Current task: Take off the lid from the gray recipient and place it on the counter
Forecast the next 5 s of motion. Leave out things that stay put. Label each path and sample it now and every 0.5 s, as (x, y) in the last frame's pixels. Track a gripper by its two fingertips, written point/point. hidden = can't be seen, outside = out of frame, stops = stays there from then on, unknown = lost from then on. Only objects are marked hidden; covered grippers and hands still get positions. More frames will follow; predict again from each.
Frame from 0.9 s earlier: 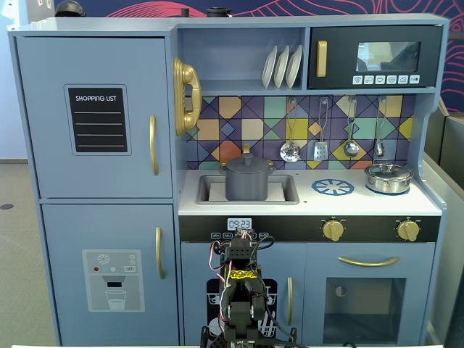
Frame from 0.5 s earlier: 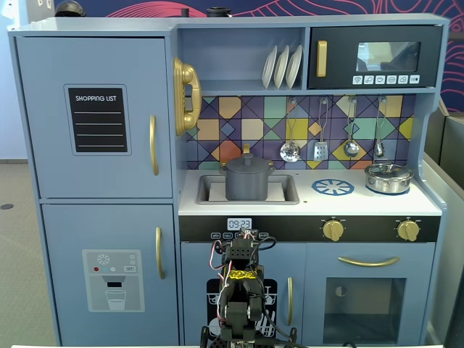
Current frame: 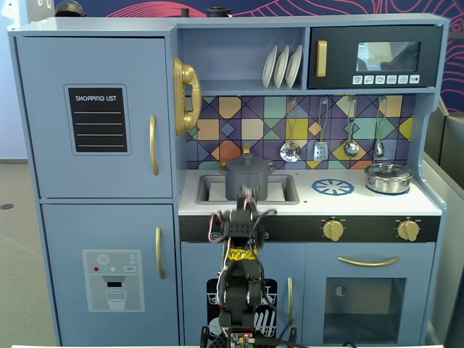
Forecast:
gray pot lid: (247, 164) (247, 164) (247, 164) (247, 164) (247, 164) (247, 164) (247, 163) (262, 157) (280, 150) (304, 157) (318, 175)
black robot gripper: (244, 210)/(249, 210) (238, 167)/(252, 165) (240, 162)/(257, 160) (242, 160)/(260, 158) (243, 159)/(260, 158) (242, 159)/(253, 158) (241, 158)/(250, 157) (256, 152)/(265, 152) (276, 144)/(285, 144) (300, 151)/(308, 151) (313, 168)/(321, 168)

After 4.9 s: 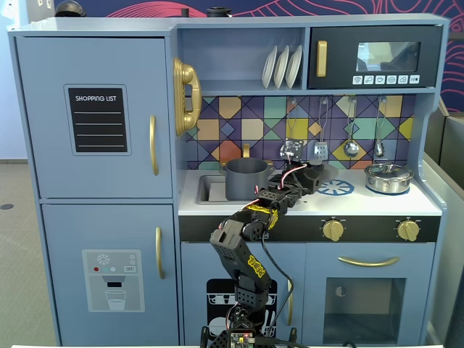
gray pot lid: (317, 173) (321, 185) (322, 192) (322, 197) stops
black robot gripper: (312, 166)/(320, 166) (316, 178)/(325, 178) (318, 186)/(326, 186) (318, 190)/(327, 190) (319, 191)/(334, 191) (317, 185)/(334, 181) (292, 178)/(308, 174) (251, 197)/(261, 196) (242, 246)/(248, 246) (243, 252)/(248, 252) (243, 252)/(248, 252)

